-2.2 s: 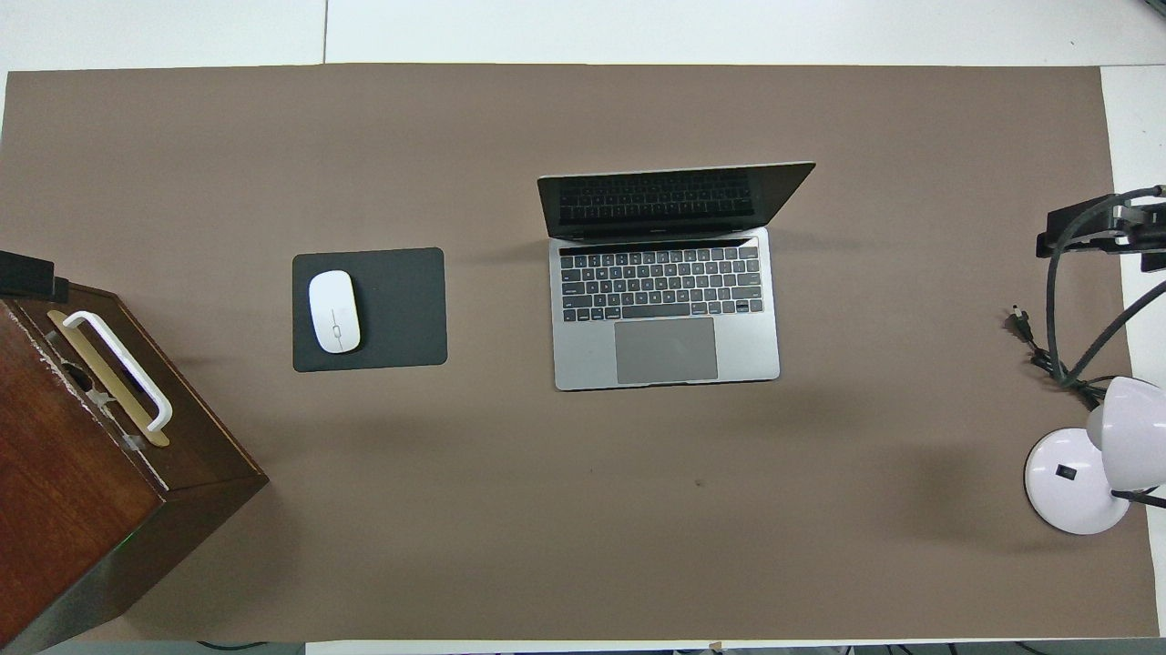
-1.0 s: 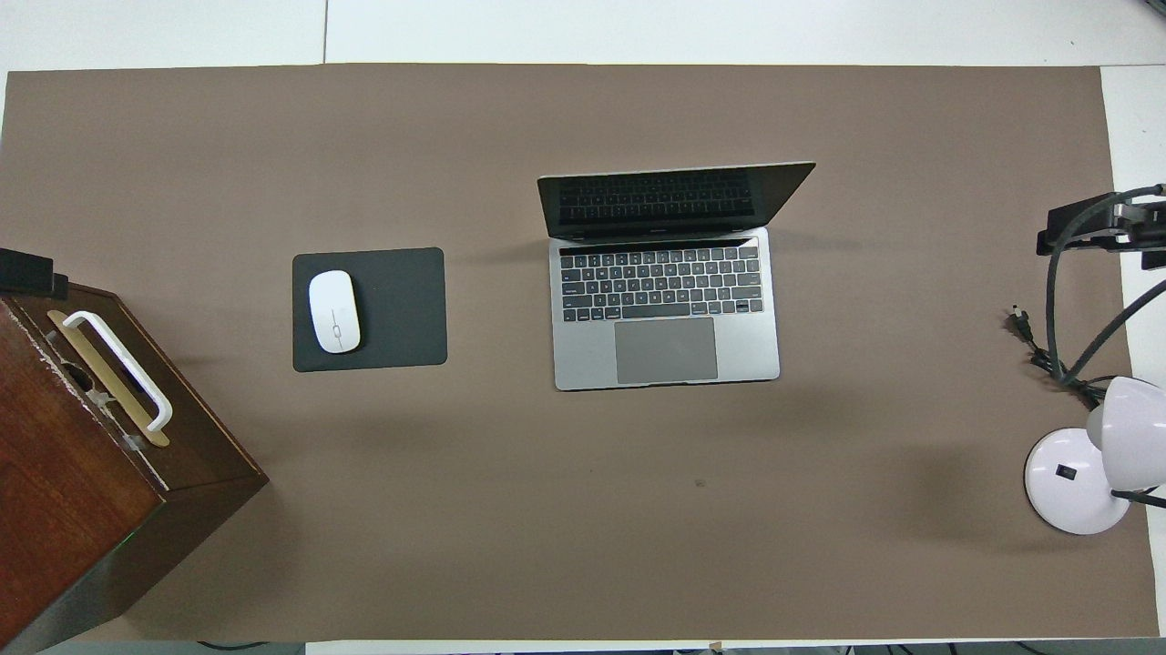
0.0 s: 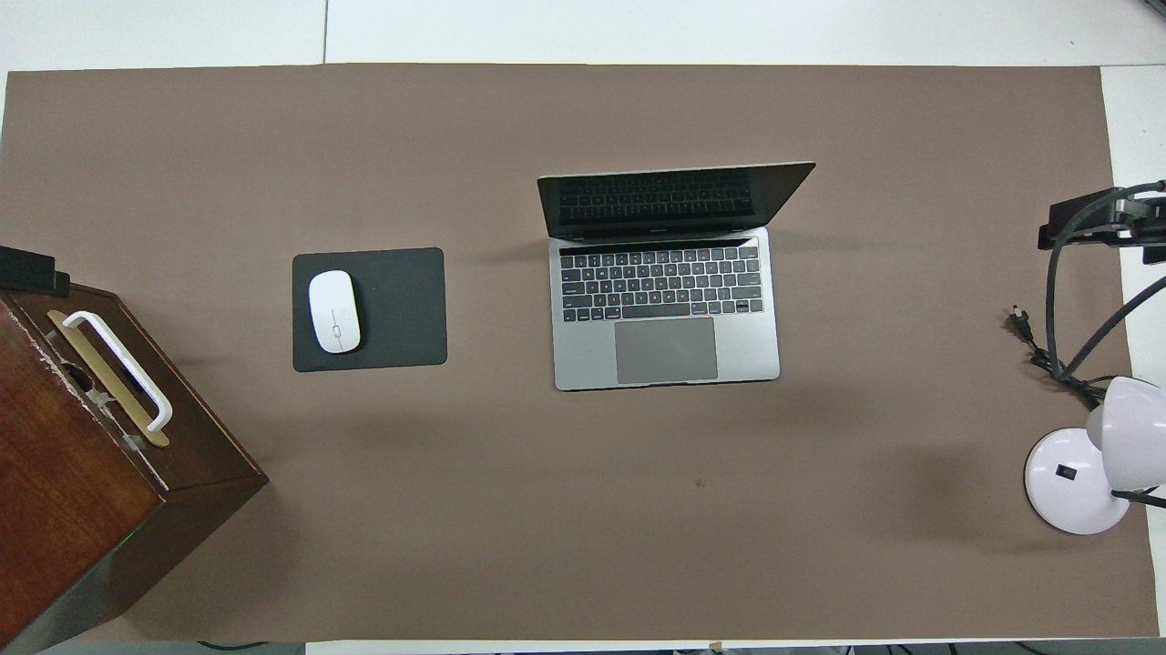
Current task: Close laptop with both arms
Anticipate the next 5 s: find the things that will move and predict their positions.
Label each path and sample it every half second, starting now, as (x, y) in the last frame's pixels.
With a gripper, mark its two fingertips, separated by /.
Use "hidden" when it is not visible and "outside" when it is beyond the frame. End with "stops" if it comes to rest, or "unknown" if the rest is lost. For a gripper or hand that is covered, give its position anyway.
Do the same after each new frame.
robot's left gripper: (55, 284)/outside (55, 284)/outside (42, 281)/outside (26, 281)/(25, 281) (106, 280)/(105, 280) (232, 305)/(231, 305) (355, 345)/(354, 345) (463, 366)/(462, 366) (526, 372)/(526, 372) (559, 365)/(558, 364) (566, 357)/(566, 357)
robot's right gripper: (1148, 252)/(1050, 238) (1152, 253)/(1054, 239) (1158, 251)/(1059, 237) outside/(1094, 197) (1144, 161)/(1132, 159) (1146, 97)/(1145, 97) (1141, 43)/(1140, 43) (1062, 6)/(1061, 6) (912, 15)/(911, 15) (828, 28)/(828, 28) (749, 62)/(748, 62)

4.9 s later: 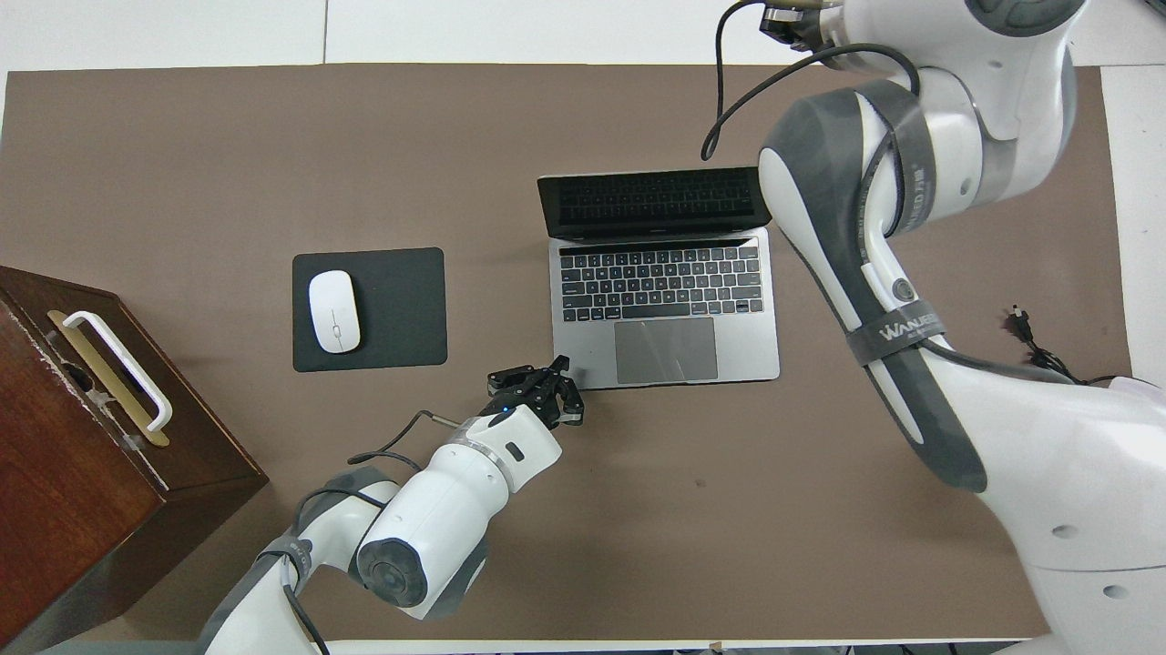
silver laptop: (669, 277) (669, 277) (669, 277) (668, 279) (667, 292) (665, 307) stops
robot's right gripper: (764, 52)/(763, 52) (728, 95)/(728, 94) (709, 143)/(708, 143) (708, 168)/(708, 168) (715, 189)/(714, 189) (715, 221)/(714, 221) (713, 231)/(712, 231) (712, 238)/(711, 238) (723, 269)/(722, 269) (725, 295)/(725, 295) (730, 314)/(729, 314)

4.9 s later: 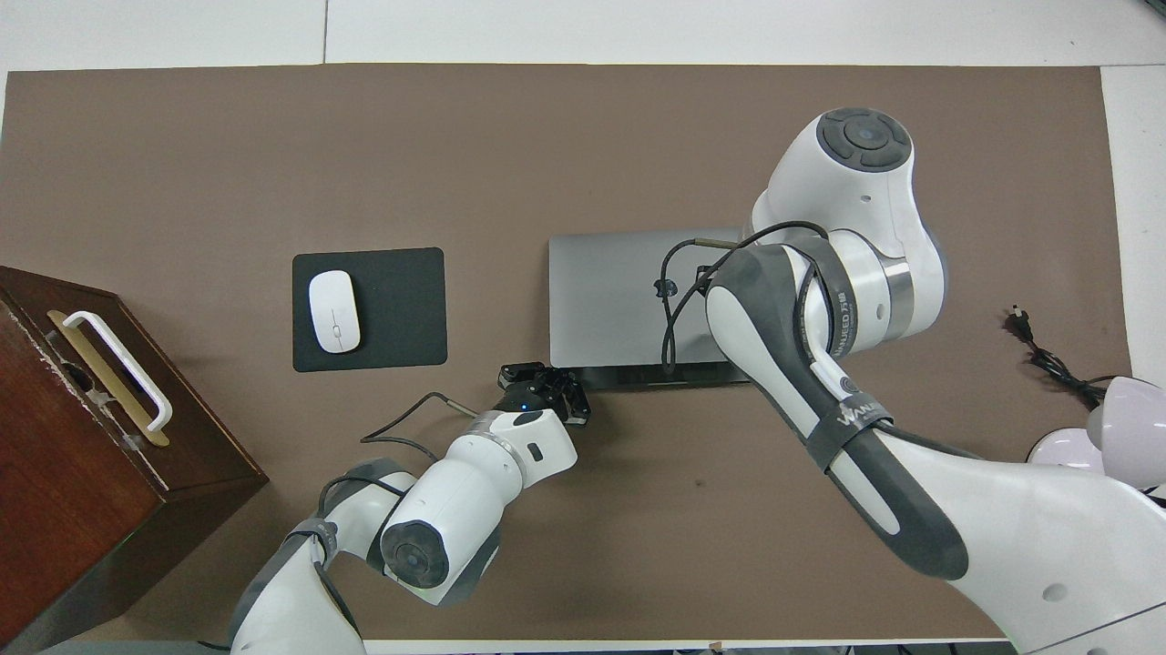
robot's left gripper: (572, 359)/(571, 359) (572, 359)/(571, 359) (572, 359)/(571, 359) (572, 359)/(571, 359) (572, 359)/(571, 359) (572, 359)/(571, 359) (568, 356)/(567, 355) (551, 353)/(551, 353) (526, 366)/(525, 366) (493, 393)/(493, 393) (399, 379)/(398, 379)
robot's right gripper: (730, 312)/(729, 312) (732, 333)/(731, 332) (732, 337)/(731, 337) (731, 341)/(730, 341) (731, 341)/(730, 341) (759, 305)/(758, 304) (904, 228)/(887, 224) (1025, 211)/(943, 199) (1089, 181)/(991, 184) (1086, 202)/(990, 194) (1141, 210)/(1042, 193)

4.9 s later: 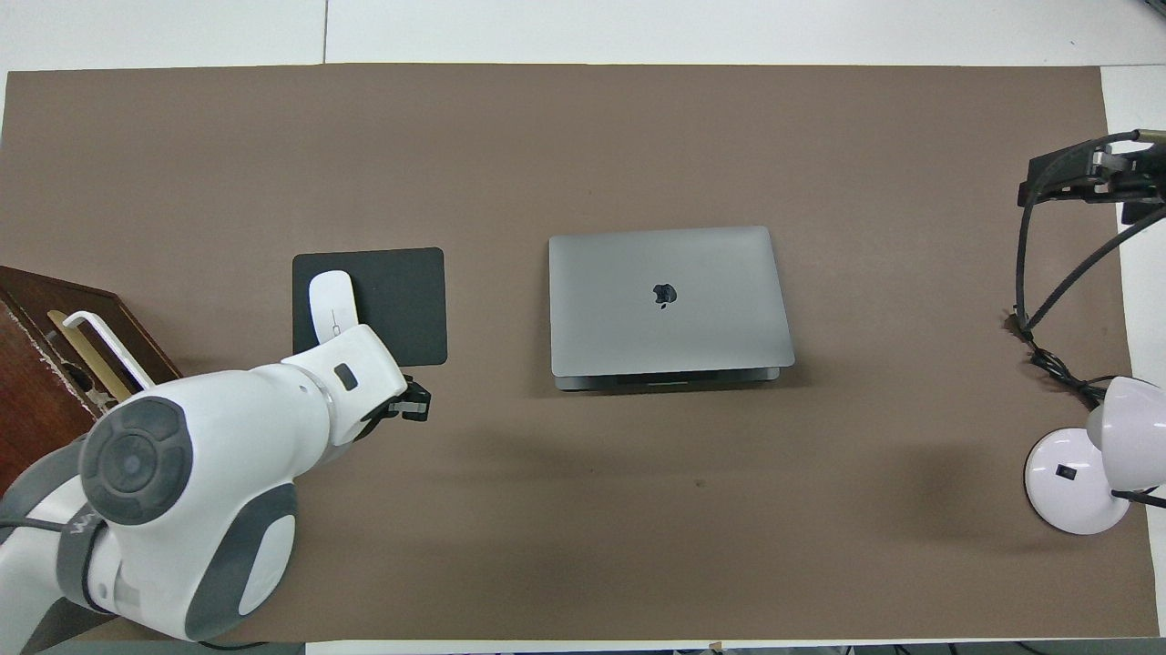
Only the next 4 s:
robot's left gripper: (427, 384)/(427, 384) (309, 369)/(308, 369) (266, 357)/(212, 353) (163, 335)/(72, 338) (100, 287)/(1, 294) (105, 268)/(11, 278) (107, 269)/(13, 278) (97, 280)/(2, 290) (84, 280)/outside
robot's right gripper: (1123, 210)/(1026, 195) (1147, 204)/(1043, 195) (1142, 204)/(1037, 202) (1157, 246)/(1049, 241) (1164, 256)/(1060, 249) stops

